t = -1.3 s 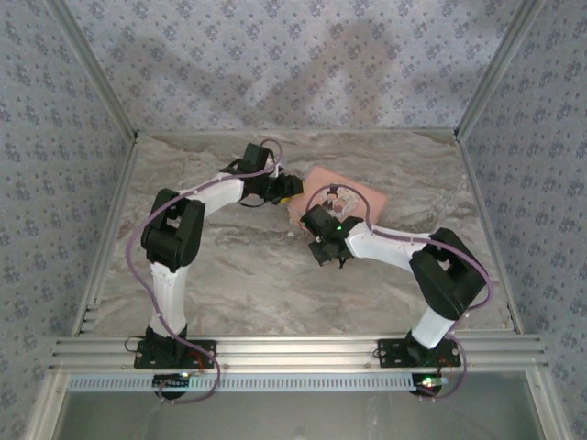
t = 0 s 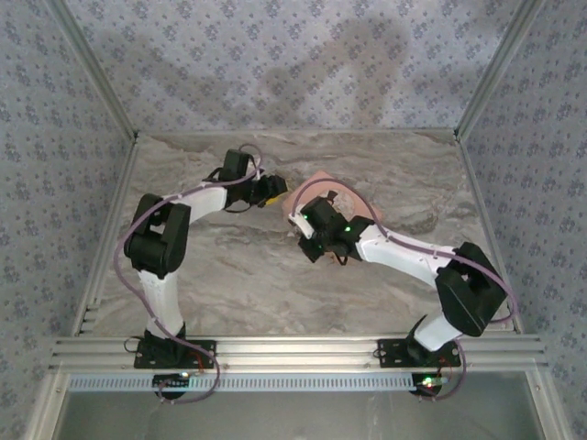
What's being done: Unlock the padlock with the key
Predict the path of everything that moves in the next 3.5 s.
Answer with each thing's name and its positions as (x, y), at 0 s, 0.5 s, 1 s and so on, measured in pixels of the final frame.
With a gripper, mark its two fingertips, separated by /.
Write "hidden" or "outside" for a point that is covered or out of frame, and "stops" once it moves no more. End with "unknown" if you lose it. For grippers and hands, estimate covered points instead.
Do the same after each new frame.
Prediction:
robot's left gripper: (279, 197)/(288, 190) (261, 197)/(272, 190) (242, 212)/(256, 205) (235, 213)/(250, 205) (208, 208)/(235, 196) (159, 216)/(190, 206) (167, 219)/(197, 215) unknown
robot's right gripper: (306, 242)/(306, 241) (340, 220)/(341, 220) (396, 230)/(397, 230) (395, 239)/(402, 243) (399, 212)/(430, 227) (409, 211)/(442, 219) (398, 213)/(430, 218) unknown

